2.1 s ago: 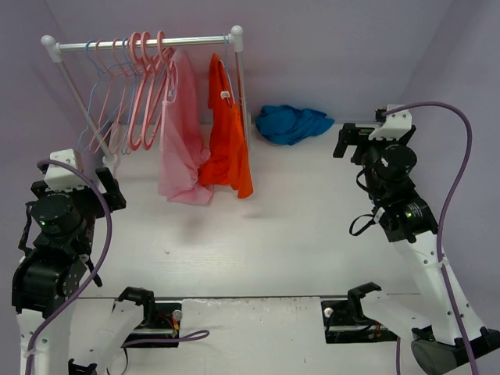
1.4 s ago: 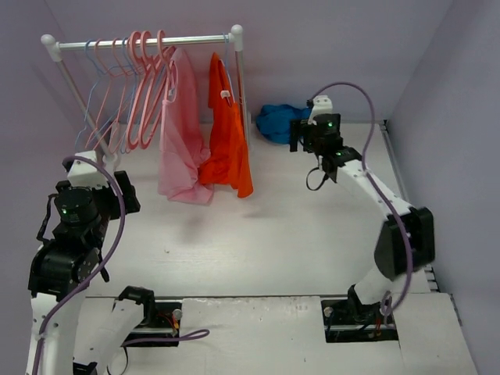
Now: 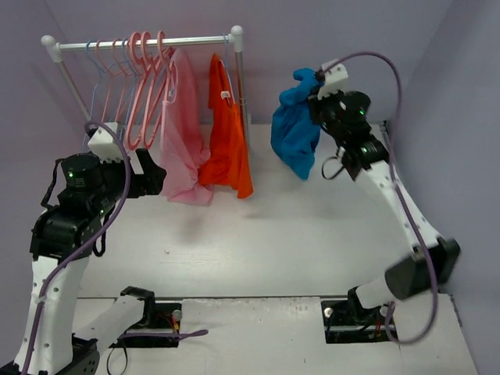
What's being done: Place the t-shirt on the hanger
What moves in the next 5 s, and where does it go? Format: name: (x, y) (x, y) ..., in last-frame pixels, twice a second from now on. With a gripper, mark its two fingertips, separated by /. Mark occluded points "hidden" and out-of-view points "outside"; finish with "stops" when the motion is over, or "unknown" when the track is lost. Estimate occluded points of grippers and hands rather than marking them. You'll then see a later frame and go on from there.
blue t-shirt: (297, 127) (271, 178) (228, 193) (234, 241) (234, 241) (234, 241) (234, 241) (234, 241) (234, 240) (231, 224) (219, 170)
robot's left gripper: (136, 171)/(164, 170) (151, 178)/(176, 182) (153, 179)/(178, 183) (177, 203)/(199, 207) (185, 248)/(203, 246) (190, 258)/(202, 256) (199, 257)/(199, 257) (199, 256)/(199, 256) (196, 256)/(196, 256) (195, 222)/(195, 222) (166, 114)/(166, 114)
robot's right gripper: (308, 97)/(309, 97) (270, 171)/(270, 170) (248, 173)/(251, 167) (277, 208)/(290, 199) (251, 223)/(261, 215) (243, 223)/(255, 214) (239, 234)/(253, 222) (236, 245)/(248, 234) (244, 243)/(245, 242) (249, 217)/(249, 217) (278, 117)/(278, 117)

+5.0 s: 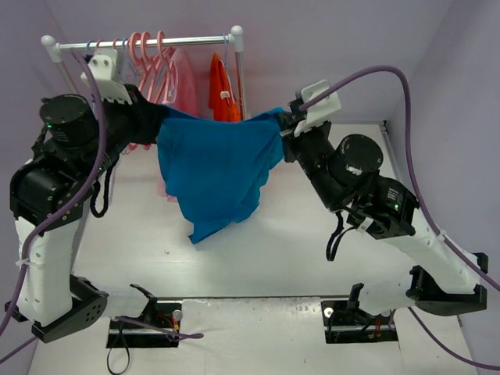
blue t-shirt: (218, 165) (221, 149) (226, 180) (234, 227) (234, 234) stops
robot's left gripper: (164, 107)/(164, 107) (141, 68)/(141, 68) (168, 117)/(168, 117) (191, 225)/(191, 225) (186, 215)/(201, 215) (138, 118)/(157, 117) (84, 93)/(96, 90) (84, 93)/(94, 92) (89, 98)/(97, 98) (98, 107)/(103, 107) (102, 109)/(104, 109)
robot's right gripper: (278, 112)/(278, 112) (269, 70)/(269, 70) (274, 127)/(274, 127) (273, 221)/(273, 221) (262, 232)/(279, 223) (256, 181)/(277, 169) (246, 195)/(265, 179) (249, 208)/(265, 191) (250, 207)/(267, 191) stops

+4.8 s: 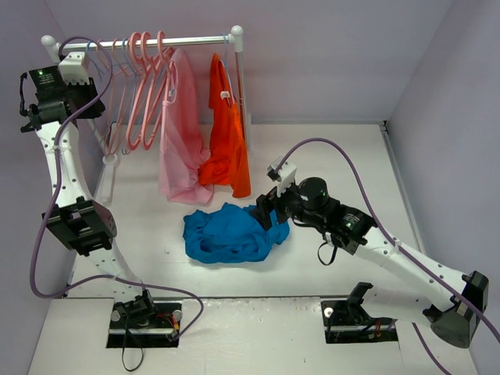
light blue wire hanger: (102, 98) (102, 98) (102, 98) (105, 97) (103, 95) (85, 94) (99, 145) (120, 189) (150, 209) (182, 212) (188, 207)
robot's left gripper: (101, 107)/(102, 107) (105, 116)/(107, 115) (100, 113)/(103, 113) (104, 124)/(107, 124) (105, 122)/(105, 122) (82, 110)/(82, 110) (101, 159)/(101, 159) (120, 209)/(120, 209) (149, 228)/(149, 228) (169, 229)/(169, 229) (175, 224)/(175, 224)
robot's right gripper: (251, 210)/(268, 195) (251, 210)/(268, 195) (251, 210)/(267, 195) (252, 210)/(268, 195) (252, 210)/(269, 195) (252, 211)/(268, 195) (252, 212)/(267, 196) (252, 209)/(269, 196) (252, 208)/(269, 197) (260, 217)/(275, 209) (256, 231)/(268, 224)

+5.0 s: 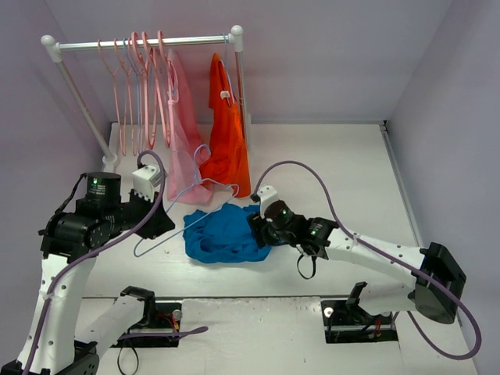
blue t-shirt: (234, 234) (234, 234) (234, 234) (235, 234) (241, 230) (243, 229) (244, 228) (244, 228) (245, 227) (249, 221) (262, 203)
light blue wire hanger: (188, 207) (185, 198) (187, 198) (190, 199) (210, 215) (218, 217) (223, 214) (221, 212) (225, 209) (234, 200) (248, 173)
robot's left gripper: (175, 223)/(175, 223) (172, 215)/(172, 215) (174, 216)/(174, 216) (177, 217)/(177, 217) (191, 231)/(191, 231) (197, 233)/(197, 233) (201, 228)/(201, 228) (195, 223)/(195, 223) (199, 224)/(199, 224) (214, 215)/(214, 215) (226, 189)/(226, 189)
robot's right gripper: (256, 233)/(268, 225) (254, 243)/(269, 237) (260, 242)/(274, 239) (276, 233)/(276, 233) (285, 205)/(285, 205) (287, 204)/(287, 204) (285, 197)/(285, 197) (286, 196)/(286, 196) (286, 196)/(286, 196) (280, 176)/(280, 176) (278, 138)/(278, 138)

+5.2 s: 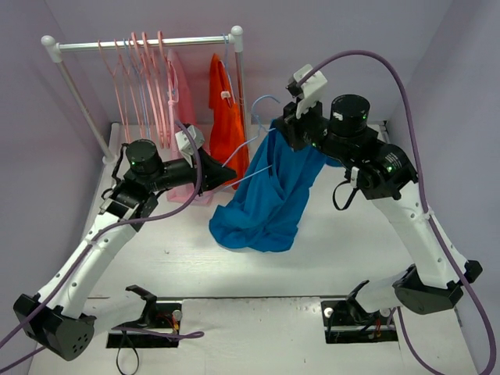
blue t-shirt: (271, 192) (271, 198) (272, 199) (273, 198) (276, 196) (278, 197) (283, 200) stops
light blue wire hanger: (259, 155) (262, 167) (265, 167) (267, 165) (269, 166) (272, 170) (275, 168) (276, 164) stops
robot's left gripper: (236, 174)/(236, 174) (245, 183)/(245, 183) (248, 181)/(248, 181) (249, 180)/(249, 180) (250, 182)/(250, 182) (251, 186)/(251, 186) (246, 178)/(246, 178) (220, 132)/(236, 143) (240, 190)/(257, 193) (252, 199)/(265, 199) (262, 206)/(264, 206)
robot's right gripper: (273, 121)/(273, 121) (269, 138)/(270, 137) (273, 138)/(280, 133) (279, 138)/(291, 130) (300, 141)/(315, 127) (289, 154)/(300, 137) (293, 154)/(293, 154) (298, 156)/(298, 156) stops

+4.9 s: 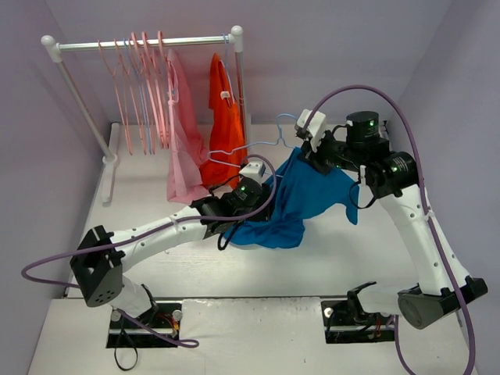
blue t-shirt: (287, 201) (284, 201) (278, 198) (274, 195) (270, 189) (265, 182) (267, 187) stops
light blue wire hanger: (277, 162) (280, 166) (283, 169) (280, 172) (276, 163) (271, 149) (264, 158) (263, 154) stops
robot's left gripper: (262, 207)/(269, 208) (235, 187)/(235, 187) (212, 157)/(212, 157) (203, 148)/(203, 148) (215, 136)/(215, 136) (220, 109)/(220, 109) (233, 134)/(233, 134) (245, 121)/(245, 121) (239, 113)/(245, 116) (200, 113)/(217, 125) (194, 139)/(206, 158)
robot's right gripper: (298, 155)/(298, 155) (302, 160)/(302, 160) (305, 168)/(305, 168) (305, 171)/(305, 171) (297, 161)/(297, 161) (288, 143)/(288, 143) (284, 164)/(284, 164) (281, 148)/(281, 148) stops

